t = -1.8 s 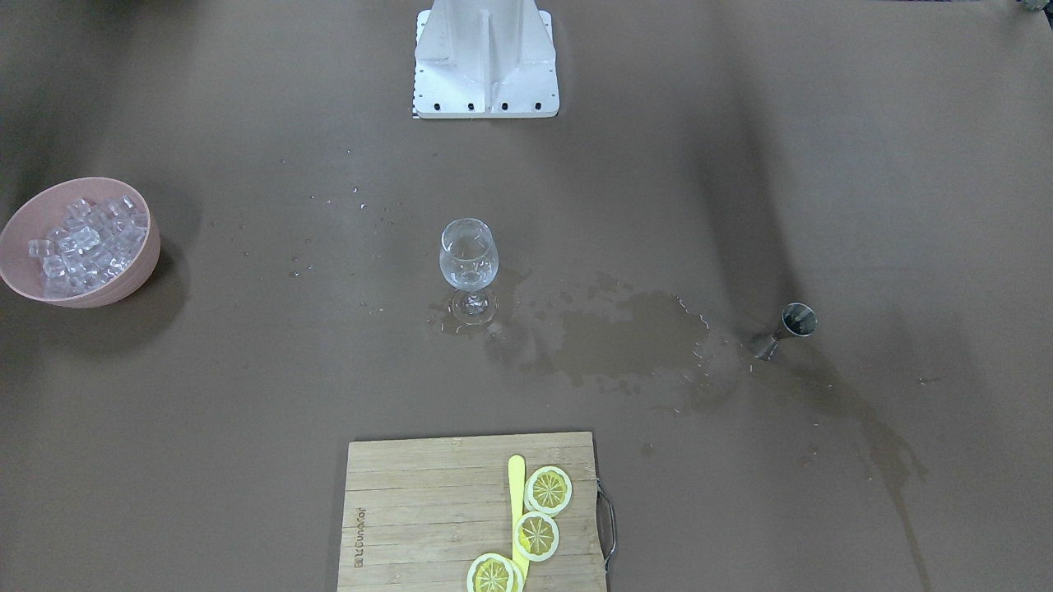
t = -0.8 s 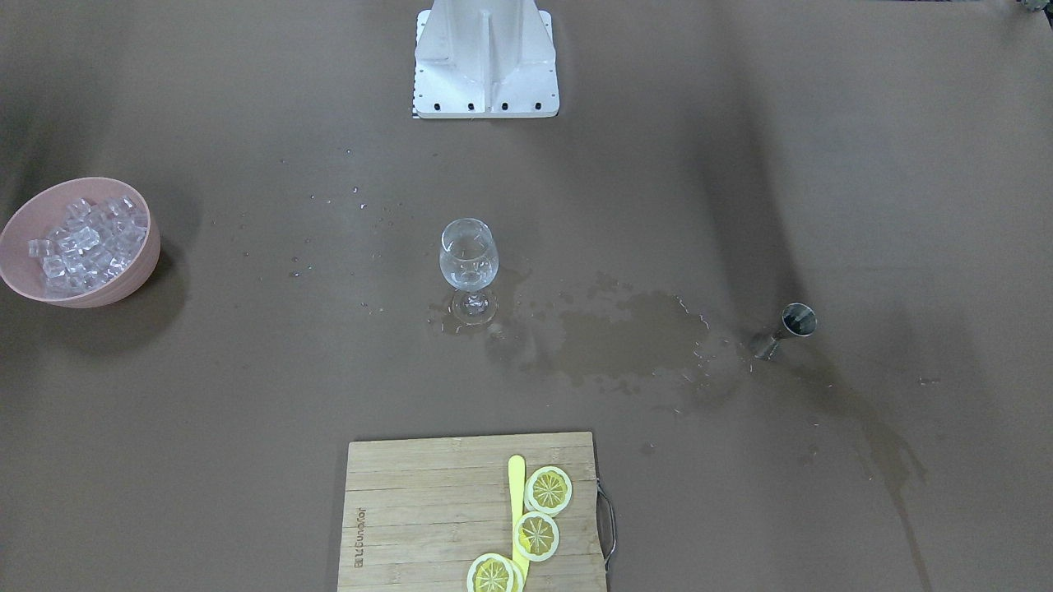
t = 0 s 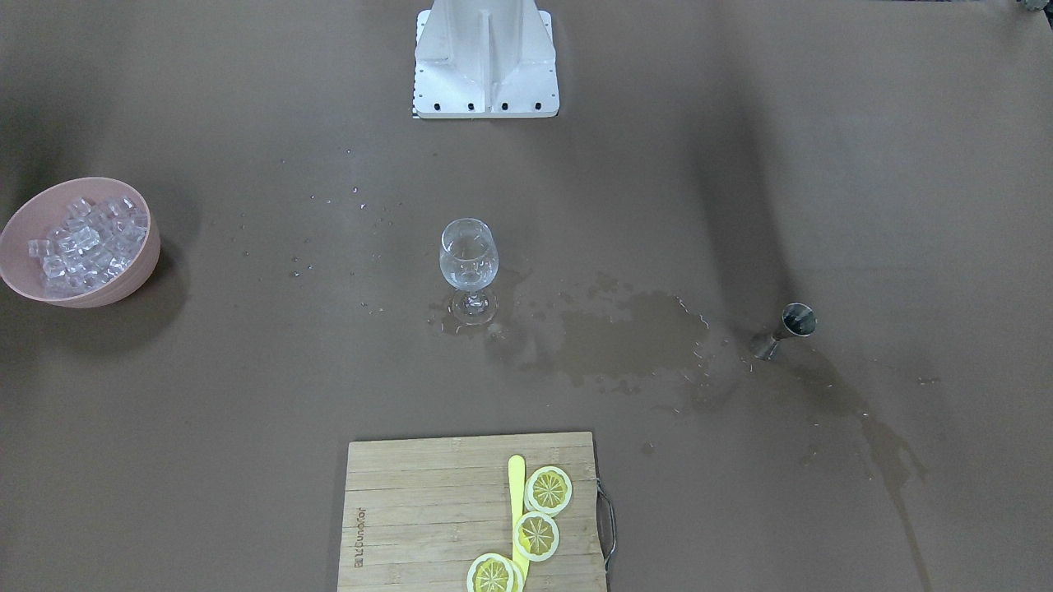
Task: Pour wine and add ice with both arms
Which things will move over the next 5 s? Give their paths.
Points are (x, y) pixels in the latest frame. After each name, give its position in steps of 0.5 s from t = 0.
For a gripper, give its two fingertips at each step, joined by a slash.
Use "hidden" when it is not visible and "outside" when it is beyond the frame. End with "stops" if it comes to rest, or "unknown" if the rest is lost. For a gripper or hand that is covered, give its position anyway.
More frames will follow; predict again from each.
robot's left gripper: outside outside outside (1034, 272)/(965, 244) (934, 302)/(873, 269) (896, 302)/(839, 270) (864, 310)/(807, 283) (831, 319)/(775, 292) (821, 336)/(764, 311) (809, 341)/(752, 319) (800, 349)/(743, 328)

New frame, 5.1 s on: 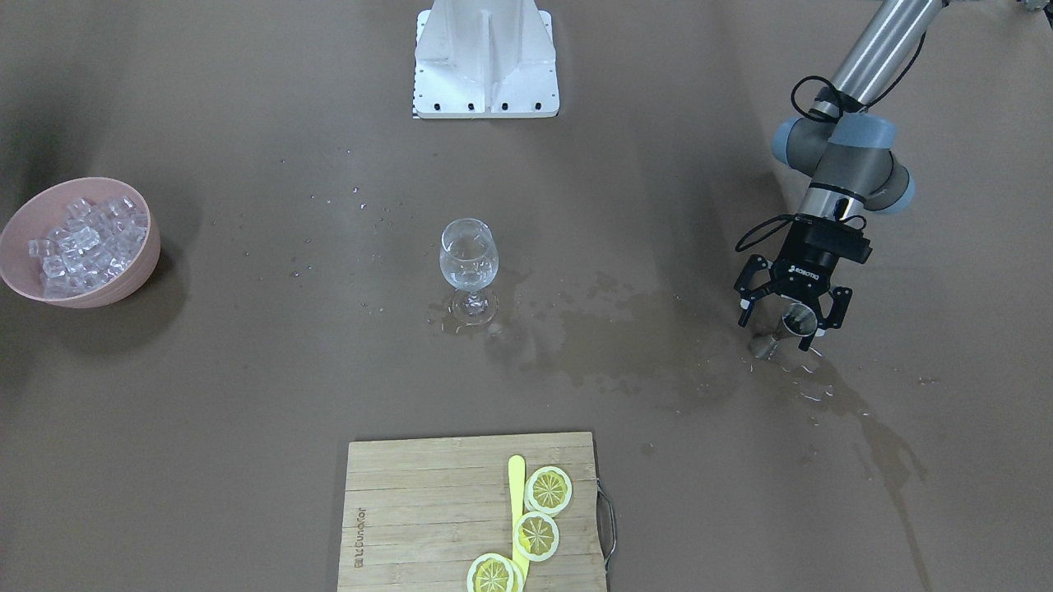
steel jigger: (783, 331) (783, 331) (783, 331) (782, 331) (778, 331) (774, 332) (765, 327) (751, 315) (730, 306) (702, 296) (659, 280)
robot's left gripper: (798, 350)/(742, 328) (789, 351)/(742, 333) (783, 352)/(747, 338) (784, 353)/(752, 341) (781, 354)/(760, 346) (777, 354)/(763, 349) (751, 347)/(738, 341) (738, 337)/(725, 329) (728, 332)/(715, 325) (696, 326)/(682, 317) (658, 304)/(645, 295)

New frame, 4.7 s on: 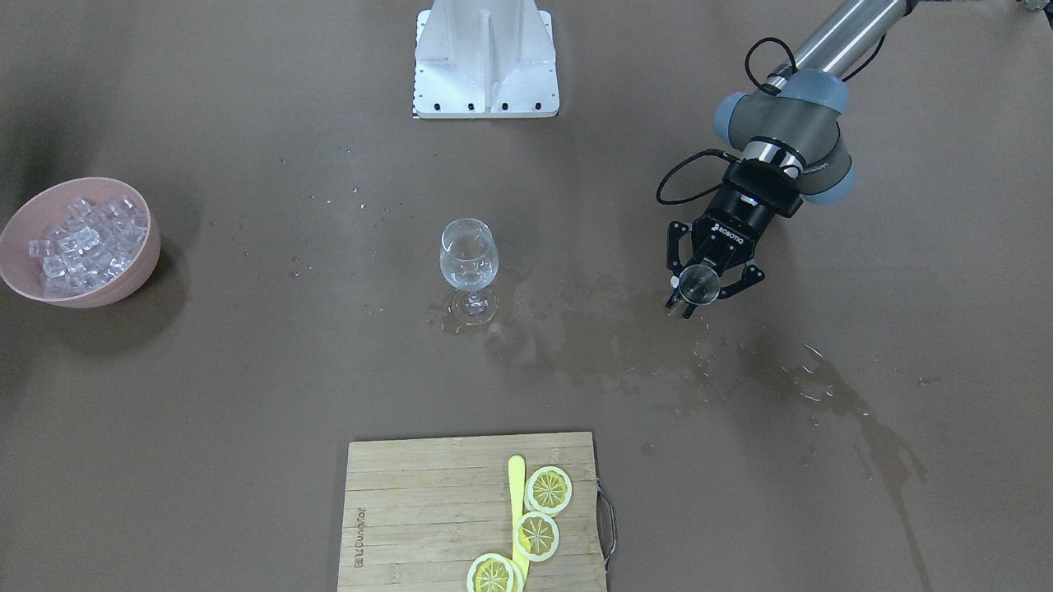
steel jigger: (691, 293) (636, 272) (582, 251) (527, 229) (525, 238) (525, 248) (525, 257) (528, 258) (530, 259) (529, 258) (524, 253)
robot's left gripper: (681, 318)/(667, 309) (630, 290)/(617, 282) (557, 262)/(545, 256) (526, 259)/(514, 254) (516, 261)/(506, 257) (524, 276)/(514, 274) (528, 285)/(519, 283) (525, 282)/(517, 281) (532, 283)/(526, 284) (534, 286)/(529, 287) (527, 281)/(523, 282)

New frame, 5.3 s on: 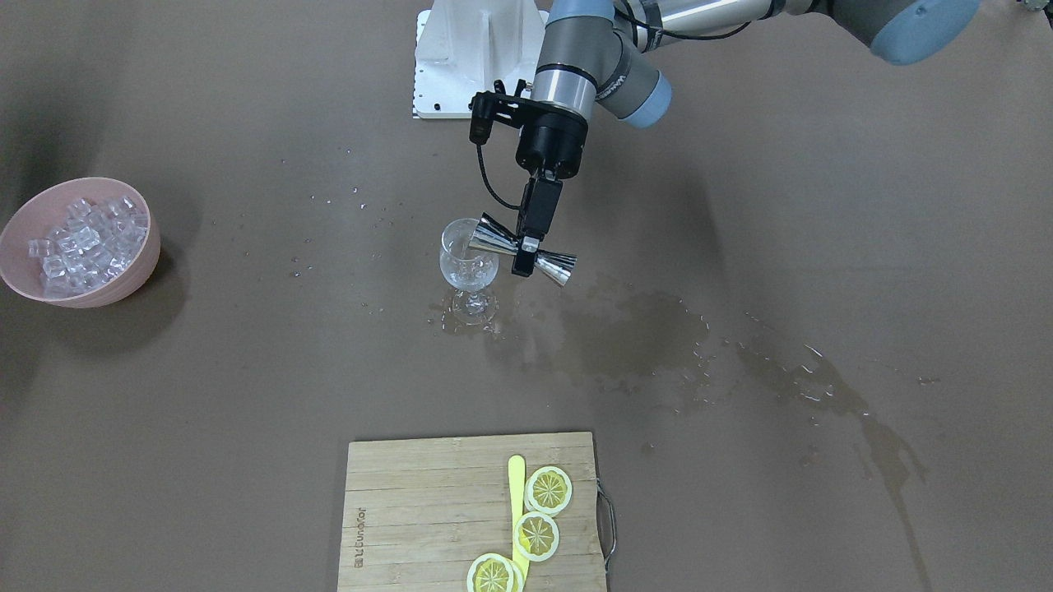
steel jigger: (522, 250) (522, 242) (525, 235) (545, 236) (565, 237) (656, 263) (800, 309) (862, 338) (876, 351) (889, 359) (899, 366)
robot's left gripper: (523, 275)/(520, 277) (526, 266)/(525, 269) (525, 257)/(526, 261) (516, 234)/(516, 239) (550, 242)/(540, 246) (666, 311)/(649, 313) (821, 351)/(801, 351) (871, 367)/(854, 368) (877, 363)/(862, 364) (891, 372)/(878, 373) (900, 388)/(886, 389)

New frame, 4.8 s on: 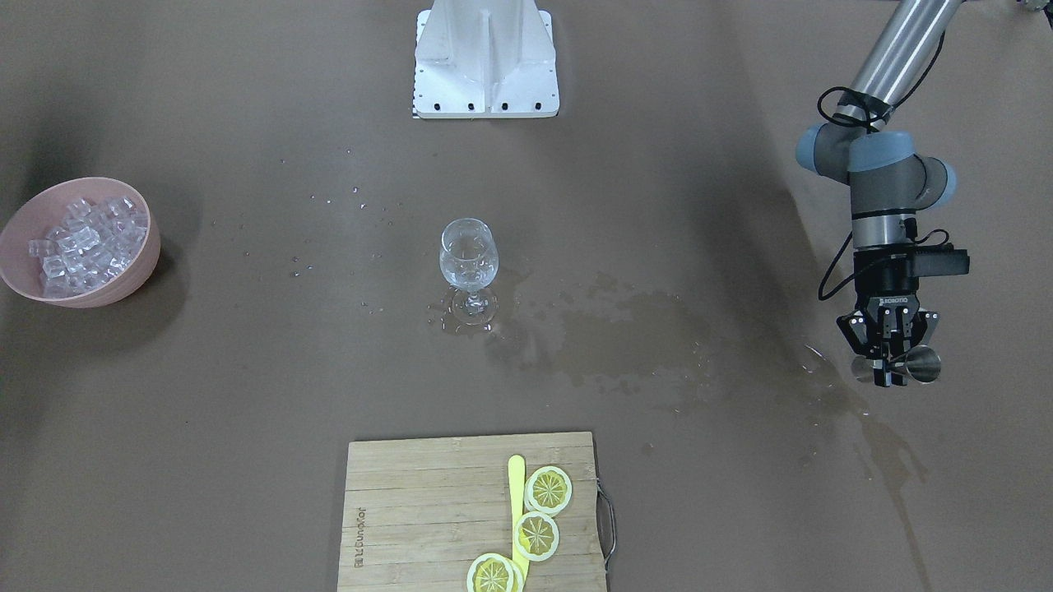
steel jigger: (898, 365) (900, 369) (902, 373) (900, 377) (893, 381) (885, 385) stops
robot's left gripper: (896, 386)/(882, 387) (904, 390)/(889, 391) (902, 391)/(887, 392) (907, 398)/(889, 399) (915, 397)/(874, 398) (935, 400)/(882, 401) (992, 399)/(929, 396) outside/(1021, 360) outside outside outside
robot's right gripper: outside outside outside outside outside outside outside outside outside (39, 277)/outside (89, 216)/(21, 237)

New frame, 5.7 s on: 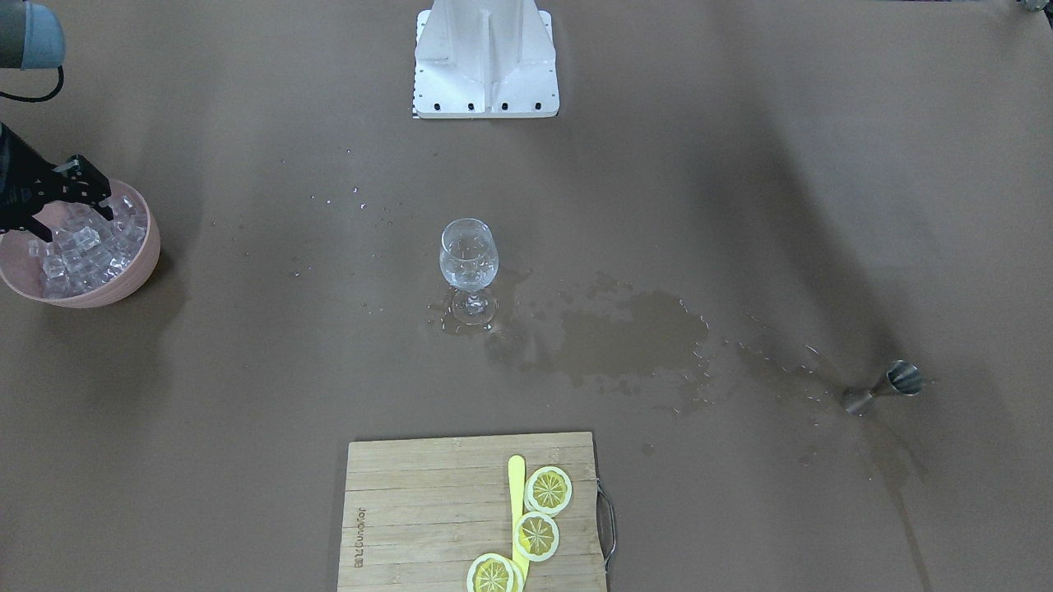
clear ice cube: (87, 237) (88, 236) (90, 236) (109, 233) (189, 222) (271, 212) (433, 209) (464, 218) (469, 263) stops
robot's right gripper: (106, 217)/(48, 236) (112, 222)/(61, 239) (113, 229)/(69, 244) (102, 231)/(84, 237) (150, 223)/(131, 230) (326, 213)/(307, 219) (459, 218)/(440, 222) (487, 231)/(467, 235) (499, 229)/(439, 240) (361, 250)/(294, 262) (52, 279)/outside

